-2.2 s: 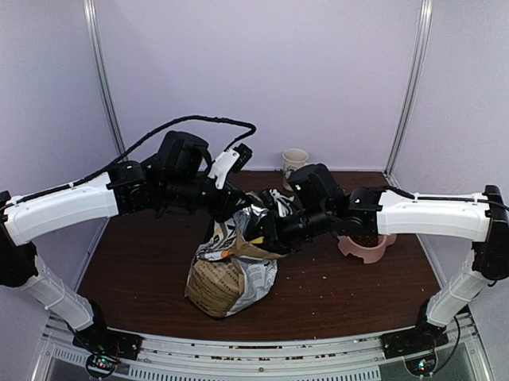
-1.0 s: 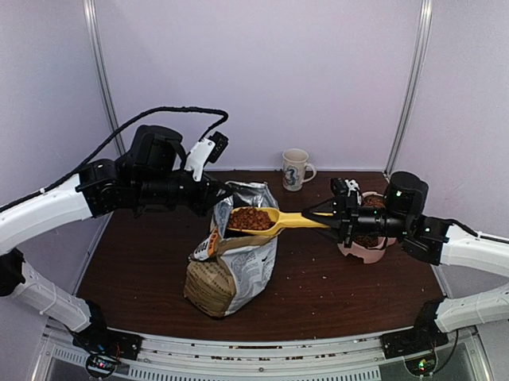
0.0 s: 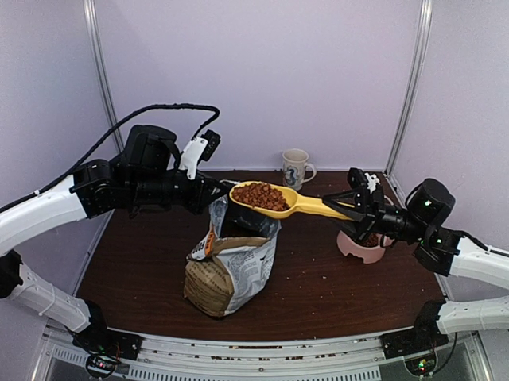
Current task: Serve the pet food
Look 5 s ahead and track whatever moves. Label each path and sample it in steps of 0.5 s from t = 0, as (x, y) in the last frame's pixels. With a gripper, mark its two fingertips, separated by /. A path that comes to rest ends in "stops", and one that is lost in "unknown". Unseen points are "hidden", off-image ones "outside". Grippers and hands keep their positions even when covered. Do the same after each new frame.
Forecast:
yellow plastic scoop: (283, 202) (314, 192) (344, 182) (375, 172) (389, 189) (395, 204) (398, 205) (401, 204) (402, 202) (403, 200) (401, 198)
robot's left gripper: (225, 189)/(225, 189) (223, 189)/(223, 189) (216, 188)/(216, 188) stops
robot's right gripper: (324, 199)/(320, 207) (327, 191)/(322, 199) (354, 171)/(348, 178) (396, 182)/(393, 188) (410, 198)/(408, 204) (407, 205)/(407, 211) (409, 202)/(410, 209) (410, 200)/(412, 207) (411, 198)/(414, 204) (411, 195)/(414, 201) (405, 191)/(411, 194)

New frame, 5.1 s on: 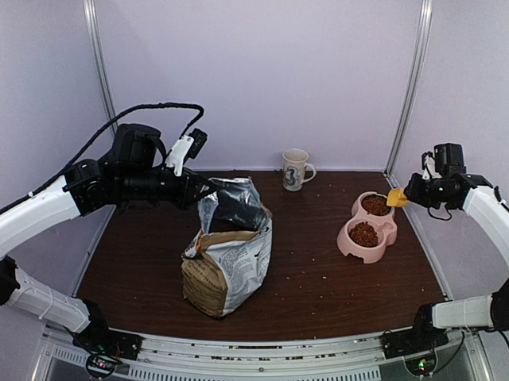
pet food bag: (229, 248) (229, 249) (234, 257) (236, 261) (236, 261) (236, 261) (235, 260) (236, 260) (236, 261) (240, 263) (243, 266)
yellow plastic scoop: (401, 197) (368, 176) (313, 244) (317, 255) (322, 255) (319, 256) stops
robot's left gripper: (214, 187)/(214, 187) (216, 189)/(216, 189) (223, 201)/(223, 201) (218, 176)/(228, 196) (178, 199)/(187, 228) (188, 230)/(195, 264) (194, 246)/(200, 264) (193, 242)/(199, 258) (195, 239)/(200, 257) (190, 240)/(190, 240) (188, 233)/(188, 234)
robot's right gripper: (405, 191)/(411, 194) (382, 178)/(387, 181) (330, 244)/(334, 247) (327, 245)/(340, 256) (341, 217)/(360, 221) (286, 247)/(299, 239) (267, 252)/(276, 246) (269, 250)/(279, 244) (278, 249)/(287, 244) (283, 251)/(283, 251) (296, 265)/(305, 258)

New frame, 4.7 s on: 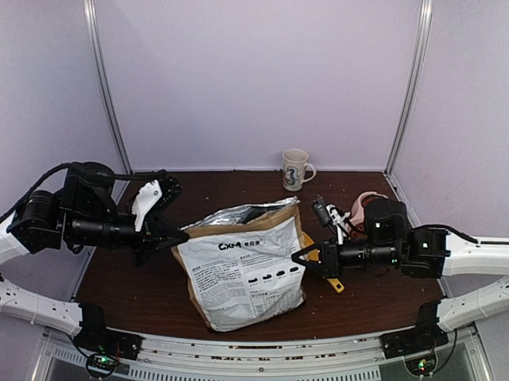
robot's left gripper: (185, 234)/(185, 235) (188, 234)/(188, 235) (191, 233)/(191, 234) (187, 229)/(188, 230) (182, 214)/(184, 223) (213, 183)/(220, 213) (234, 194)/(239, 224) (268, 206)/(273, 238) (272, 233)/(272, 234) stops
robot's right gripper: (294, 257)/(294, 257) (302, 247)/(315, 231) (293, 239)/(305, 206) (282, 234)/(284, 219) (293, 237)/(294, 234) (299, 240)/(303, 221) (291, 241)/(293, 227) (297, 235)/(297, 234) (298, 235)/(299, 233) (298, 229)/(298, 225) (295, 230)/(295, 230)

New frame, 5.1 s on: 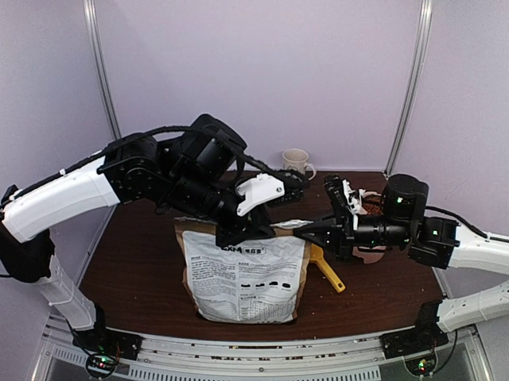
robot's left gripper: (272, 230)/(273, 237) (280, 239)/(280, 239) (280, 239)/(280, 239) (296, 233)/(298, 243) (297, 234)/(298, 240) (289, 235)/(289, 237) (277, 231)/(278, 237) (259, 228)/(260, 230) (250, 228)/(250, 230) (239, 225)/(239, 226) (233, 219)/(234, 226)
robot's right gripper: (295, 230)/(295, 230) (304, 230)/(305, 221) (305, 232)/(305, 230) stops

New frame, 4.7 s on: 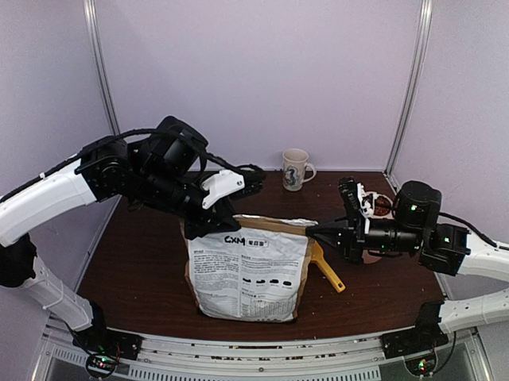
robot's left gripper: (236, 221)/(237, 227) (229, 220)/(229, 221) (221, 217)/(221, 218) (213, 211)/(215, 217) (205, 208)/(208, 215) (198, 206)/(199, 209) (195, 191)/(206, 222) (201, 144)/(221, 170) (144, 177)/(169, 175) (91, 219)/(118, 212) (96, 209)/(123, 207)
robot's right gripper: (308, 230)/(308, 229) (309, 229)/(309, 229) (311, 229)/(311, 228) (312, 229)/(312, 228) (313, 229)/(313, 228) (314, 229)/(314, 228) (315, 232)/(320, 213) (322, 172)/(343, 158) (369, 186)/(394, 191) (407, 207)/(430, 216) (404, 207)/(426, 215)

